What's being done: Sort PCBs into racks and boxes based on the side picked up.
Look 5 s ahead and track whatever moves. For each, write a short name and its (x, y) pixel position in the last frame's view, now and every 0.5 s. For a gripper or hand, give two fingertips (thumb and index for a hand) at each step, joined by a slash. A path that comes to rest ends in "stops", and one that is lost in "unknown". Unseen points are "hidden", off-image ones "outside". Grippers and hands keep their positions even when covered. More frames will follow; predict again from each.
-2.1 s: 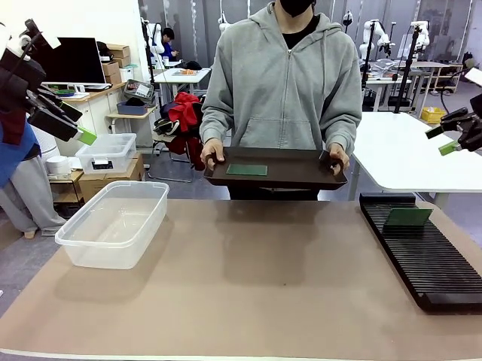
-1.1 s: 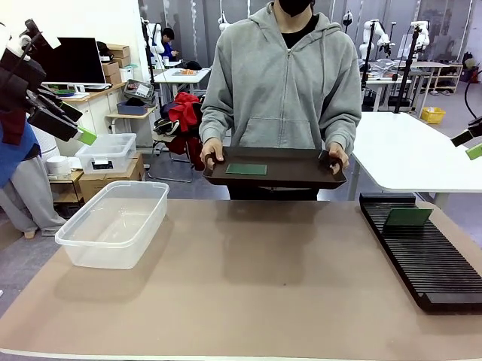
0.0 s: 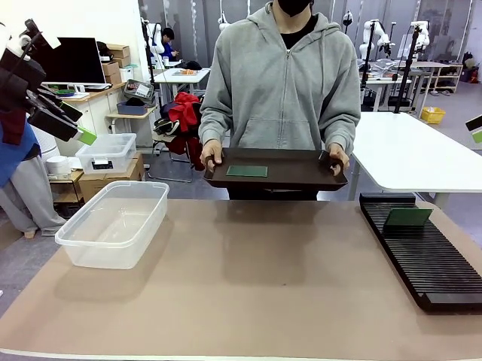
green circuit board: (247, 171) (248, 171) (248, 169) (252, 168) (255, 161) (256, 152) (291, 106) (346, 100) (364, 144) stops
dark brown tray with handles: (276, 169) (276, 169) (276, 168) (280, 167) (278, 167) (272, 170) (265, 172) (260, 170) (254, 167) stops
hand on the left: (218, 162)/(212, 170) (219, 162)/(212, 169) (220, 161)/(213, 168) (223, 159)/(216, 166) (223, 159)/(216, 165) (219, 159)/(211, 165) (214, 160)/(206, 165) (209, 159)/(200, 164) (203, 157)/(193, 161) stops
hand on the right: (331, 156)/(335, 174) (331, 156)/(336, 174) (332, 156)/(337, 174) (327, 147)/(325, 157) (306, 143)/(299, 146) (275, 143)/(270, 147) (300, 107)/(292, 111) (346, 101)/(342, 107) (364, 139)/(373, 142) (360, 139)/(370, 143) (357, 140)/(368, 144)

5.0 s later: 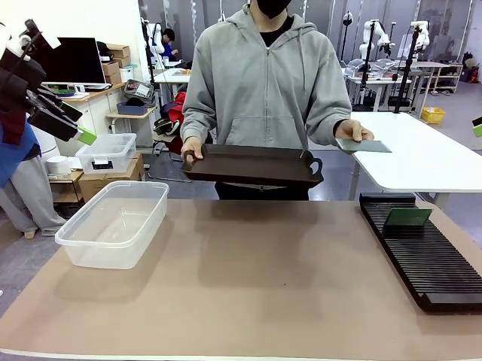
green circuit board: (363, 146) (367, 148) (370, 149) (373, 151) (376, 151) (377, 151) (378, 152) (377, 154) (379, 151) stops
dark brown tray with handles: (252, 165) (260, 168) (262, 169) (263, 170) (262, 170) stops
hand on the left: (200, 158)/(190, 162) (208, 159)/(198, 164) (210, 159)/(201, 164) stops
hand on the right: (357, 140)/(368, 144) (360, 142)/(371, 145) (363, 143)/(373, 146) (366, 144)/(376, 147) (368, 144)/(378, 147) (370, 144)/(379, 147) (370, 146)/(379, 148) (370, 148)/(378, 150) (371, 146)/(378, 147) stops
robot's right gripper: (473, 125)/(474, 132) (466, 121)/(468, 118) (455, 128)/(456, 104) (432, 148)/(434, 120) (433, 148)/(435, 119) (415, 159)/(418, 127) (397, 162)/(403, 130) (384, 156)/(388, 135) (386, 151)/(389, 139) (387, 148)/(388, 146) (388, 149)/(388, 148)

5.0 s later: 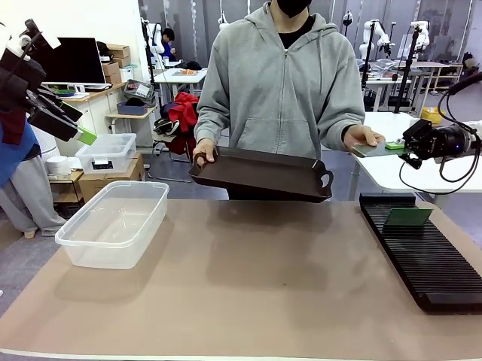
green circuit board: (381, 150) (381, 149) (381, 149) (381, 149) (381, 149) (382, 148) (388, 143) (426, 143) (450, 162) (457, 177) (446, 194)
dark brown tray with handles: (261, 174) (261, 174) (261, 174) (260, 174) (257, 172) (261, 167) (269, 170) (274, 175) stops
hand on the left: (212, 160)/(201, 164) (212, 160)/(201, 164) (212, 160)/(202, 164) (211, 160)/(201, 165) (206, 161)/(195, 165) (204, 161)/(194, 166) (213, 162)/(203, 167) (218, 167)/(209, 175) stops
hand on the right: (374, 145)/(380, 146) (374, 144)/(380, 145) (374, 143)/(380, 145) (362, 147)/(369, 151) (318, 167)/(324, 178) (321, 159)/(327, 170) (329, 157)/(333, 172) (332, 161)/(337, 179) stops
robot's right gripper: (388, 149)/(388, 148) (389, 148)/(389, 147) (389, 148)/(389, 147) (389, 148)/(389, 147) (389, 148)/(389, 147) (389, 148)/(389, 147) (397, 141)/(397, 141) (437, 142)/(437, 142) (473, 168)/(474, 168) (464, 178)/(465, 178) (454, 189)/(455, 190)

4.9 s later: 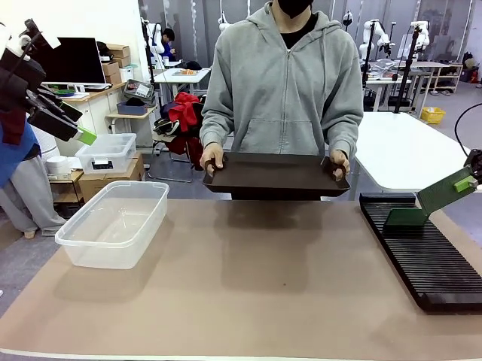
green circuit board: (447, 191) (441, 206) (438, 209) (436, 213) (435, 219) (430, 226) (424, 229) (423, 231) (423, 233) (423, 235) (420, 237)
robot's right gripper: (455, 187)/(455, 187) (448, 204)/(449, 205) (442, 209)/(442, 210) (443, 209)/(444, 209) (443, 217)/(444, 217) (437, 225)/(437, 226) (431, 228)/(431, 228) (429, 228)/(430, 229) (431, 232)/(431, 232) (431, 233)/(431, 234) (429, 237)/(429, 237)

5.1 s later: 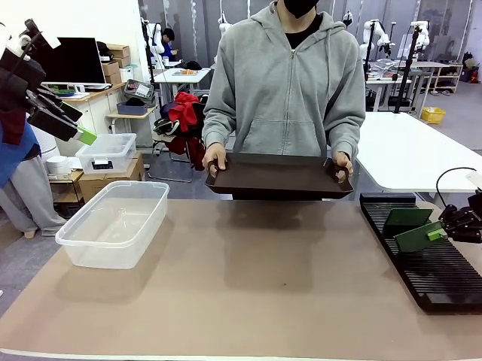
robot's right gripper: (428, 236)/(429, 238) (427, 236)/(437, 248) (429, 229)/(446, 249) (433, 218)/(451, 241) (435, 216)/(453, 238) (436, 213)/(453, 236) (442, 192)/(459, 214) (450, 180)/(466, 200) (465, 161)/(478, 178) (475, 153)/outside outside

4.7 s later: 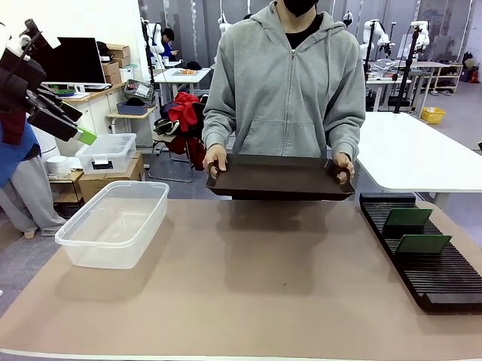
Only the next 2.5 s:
robot's right gripper: (479, 149)/outside outside stops

